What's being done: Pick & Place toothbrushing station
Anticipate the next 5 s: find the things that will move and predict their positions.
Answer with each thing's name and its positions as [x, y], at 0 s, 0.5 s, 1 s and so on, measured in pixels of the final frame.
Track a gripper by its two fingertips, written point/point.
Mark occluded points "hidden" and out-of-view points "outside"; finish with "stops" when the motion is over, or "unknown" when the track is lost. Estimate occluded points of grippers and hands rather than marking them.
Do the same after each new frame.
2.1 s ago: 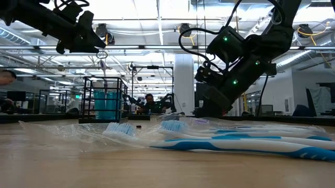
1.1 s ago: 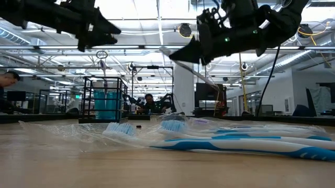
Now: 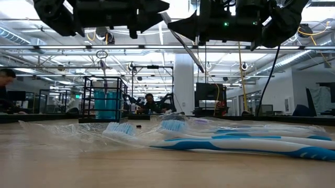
white and dark toothbrush: [183, 42] [184, 41] [182, 41] [179, 40] [140, 38] [110, 54] [108, 64] [107, 74] [106, 83] stops
robot's left gripper: [167, 15]/[170, 5] [168, 18]/[172, 9] [169, 16]/[171, 12] [166, 10]/[167, 7] [135, 9]/[136, 7] [111, 25]/[113, 23] [110, 37]/[113, 36] [111, 48]/[113, 47] [109, 56]/[110, 55] stops
robot's right gripper: [170, 27]/[170, 27] [170, 23]/[170, 23] [170, 24]/[170, 24] [170, 23]/[171, 25] [169, 29]/[170, 33] [169, 34]/[171, 38] stops

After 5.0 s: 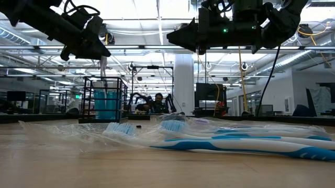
wrapped white and purple toothbrush: [230, 123] [230, 123] [230, 123] [230, 123] [230, 123] [231, 123] [235, 123] [240, 123] [241, 123] [241, 123] [236, 122]
robot's left gripper: [107, 58]/[112, 55] [110, 48]/[115, 43] [111, 31]/[117, 25] [111, 31]/[117, 26] [111, 31]/[117, 26] [111, 32]/[117, 27] [111, 32]/[117, 27] stops
robot's right gripper: [169, 37]/[171, 40] [170, 41]/[171, 45] [197, 77]/[197, 79] [208, 120]/[207, 121] [212, 132]/[212, 130] [211, 119]/[211, 116] [228, 119]/[227, 116] [242, 126]/[240, 124] [243, 103]/[241, 103] [253, 119]/[251, 119] [252, 135]/[250, 133]

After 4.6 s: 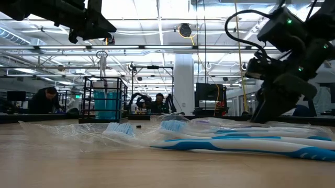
wrapped white and purple toothbrush: [241, 123] [235, 122] [226, 121] [211, 82] [196, 44] [192, 35] [191, 39] [191, 41] [180, 41] [169, 41] [159, 42]
robot's left gripper: [112, 34]/[117, 29] [111, 34]/[117, 29] [111, 34]/[117, 29] [111, 35]/[117, 29] [127, 28]/[130, 20] [154, 28]/[157, 22] [192, 18]/[197, 9] [198, 10]/[198, 9] [188, 5]/[188, 5] [188, 7]/[188, 7] [188, 11]/[188, 11]
robot's right gripper: [254, 122]/[252, 121] [254, 138]/[252, 136] [252, 136]/[251, 135] [209, 86]/[209, 86] [197, 30]/[197, 31] [192, 33]/[192, 33] [192, 33]/[192, 33] [192, 35]/[192, 35] [192, 49]/[192, 50] [173, 53]/[175, 60] [156, 56]/[160, 62]

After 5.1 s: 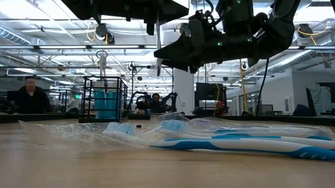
wrapped white and purple toothbrush: [159, 42] [160, 43] [160, 42] [174, 30] [174, 30] [174, 30] [144, 19] [124, 39] [119, 54] [121, 72] [121, 79]
robot's left gripper: [188, 11]/[188, 11] [190, 8]/[190, 7] [188, 4]/outside [185, 4]/outside outside outside outside [133, 15]/[133, 15] [129, 32]/[129, 31] [136, 48]/[136, 48] [135, 53]/[136, 52]
robot's right gripper: [157, 56]/[160, 62] [159, 61]/[159, 61] [160, 61]/[160, 61] [172, 48]/[172, 49] [173, 49]/[173, 49] [173, 48]/[173, 49] [181, 49]/[183, 55] [188, 46]/[190, 53] stops

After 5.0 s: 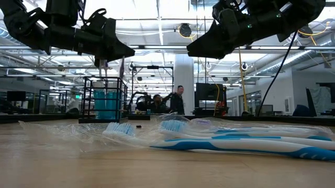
white and dark toothbrush: [104, 84] [104, 84] [107, 83] [106, 84] [105, 86] [105, 85] [105, 91] stops
wrapped white and purple toothbrush: [121, 79] [123, 84] [124, 85] stops
white and purple toothbrush: [106, 87] [106, 87] [105, 93] stops
robot's left gripper: [135, 53]/[136, 52] [134, 55]/[137, 50] [130, 40]/[134, 32] [129, 53]/[134, 47] [129, 58]/[133, 49] [129, 55]/[133, 49] [130, 56]/[132, 54] [131, 46]/[132, 44] [125, 24]/[126, 21] [121, 21]/[122, 17] [111, 24]/[114, 15]
robot's right gripper: [188, 49]/[190, 54] [189, 49]/[190, 54] [189, 50]/[190, 55] [189, 50]/[190, 55] [189, 50]/[190, 55] [189, 49]/[190, 54] [189, 49]/[190, 54] [189, 49]/[190, 54] [194, 57]/[195, 65] [211, 105]/[209, 105] [214, 113]/[211, 112]

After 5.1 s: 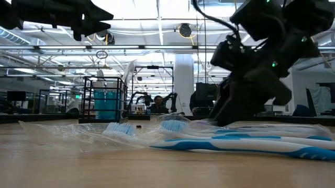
wrapped toothbrush with purple bristles: [255, 126] [257, 126] [261, 125] [260, 125] [259, 126] [259, 126] [259, 126] [249, 113] [226, 83] [203, 53] [189, 36]
robot's left gripper: [111, 25]/[114, 16] [111, 25]/[115, 17] [111, 25]/[115, 16] [111, 25]/[115, 17] [111, 25]/[115, 17] [111, 25]/[115, 17] [111, 25]/[115, 16] [111, 28]/[115, 20] [121, 37]/[123, 28] [146, 30]/[145, 19] [169, 14]/[167, 3]
robot's right gripper: [214, 123]/[210, 120] [212, 126]/[210, 121] [213, 124]/[213, 121] [216, 114]/[216, 111] [218, 120]/[218, 118] [225, 132]/[225, 129] [226, 132]/[226, 130] [201, 106]/[201, 106] [171, 58]/[172, 58] [171, 15]/[171, 15] [171, 17]/[171, 17]

